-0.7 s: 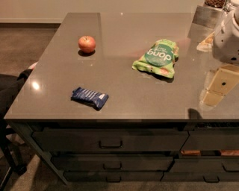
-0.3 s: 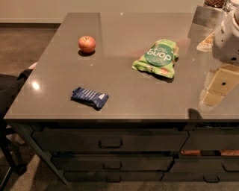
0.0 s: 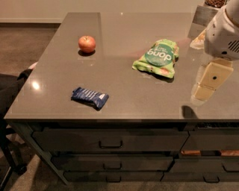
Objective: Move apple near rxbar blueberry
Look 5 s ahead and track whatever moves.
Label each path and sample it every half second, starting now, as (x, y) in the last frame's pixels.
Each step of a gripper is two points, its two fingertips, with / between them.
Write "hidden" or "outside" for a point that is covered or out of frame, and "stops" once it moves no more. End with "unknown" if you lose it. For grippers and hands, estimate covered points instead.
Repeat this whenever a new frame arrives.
robot gripper: (196, 102)/(192, 45) (173, 90)/(175, 41) (151, 80)/(162, 36) (130, 70)/(149, 31) (110, 59)/(131, 26) (107, 58)/(128, 26) (99, 53)/(118, 25) (91, 50)/(108, 25) (86, 50)/(102, 26) (82, 50)/(97, 27) (80, 50)/(95, 29)

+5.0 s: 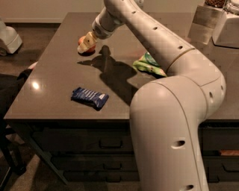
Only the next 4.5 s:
red apple: (87, 44) (87, 44) (87, 44) (87, 43) (89, 42) (91, 50) (94, 57) (96, 65) (97, 71) (98, 76)
robot gripper: (80, 50)/(95, 29) (77, 51)/(92, 31) (77, 49)/(89, 33) (79, 47)/(86, 35) (81, 46)/(88, 35) (84, 55)/(91, 42) (88, 64)/(93, 50) (91, 73)/(95, 58) (94, 80)/(97, 64) (95, 85)/(98, 68)

